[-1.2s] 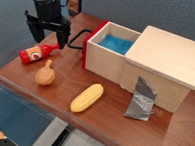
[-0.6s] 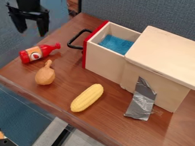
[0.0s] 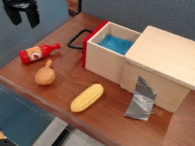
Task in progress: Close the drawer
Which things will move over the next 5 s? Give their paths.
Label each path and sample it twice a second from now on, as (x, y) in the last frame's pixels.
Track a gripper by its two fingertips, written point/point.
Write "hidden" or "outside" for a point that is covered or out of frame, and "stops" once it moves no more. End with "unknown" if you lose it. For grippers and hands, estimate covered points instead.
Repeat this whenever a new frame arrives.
wooden drawer with red front: (112, 53) (112, 53) (112, 53) (112, 53) (112, 54) (114, 54) (116, 55) (118, 56) (119, 57) (127, 60) (138, 65)
black robot gripper: (16, 25)/(33, 28) (33, 28)/(50, 32) (38, 24)/(55, 27) (44, 28)/(61, 32) (51, 38)/(68, 42) (56, 44)/(72, 48) (57, 43)/(73, 47) (59, 42)/(75, 46) (60, 41)/(77, 45) (66, 45)/(83, 49) (74, 50)/(91, 54)

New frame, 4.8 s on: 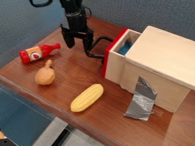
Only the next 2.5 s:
wooden drawer with red front: (132, 62) (145, 67) (147, 68) (147, 68) (149, 69) (149, 69)
black robot gripper: (70, 48)/(87, 52) (81, 53)/(98, 57) (91, 56)/(109, 60) (95, 58)/(112, 61) (103, 58)/(121, 58) (101, 57)/(118, 54)

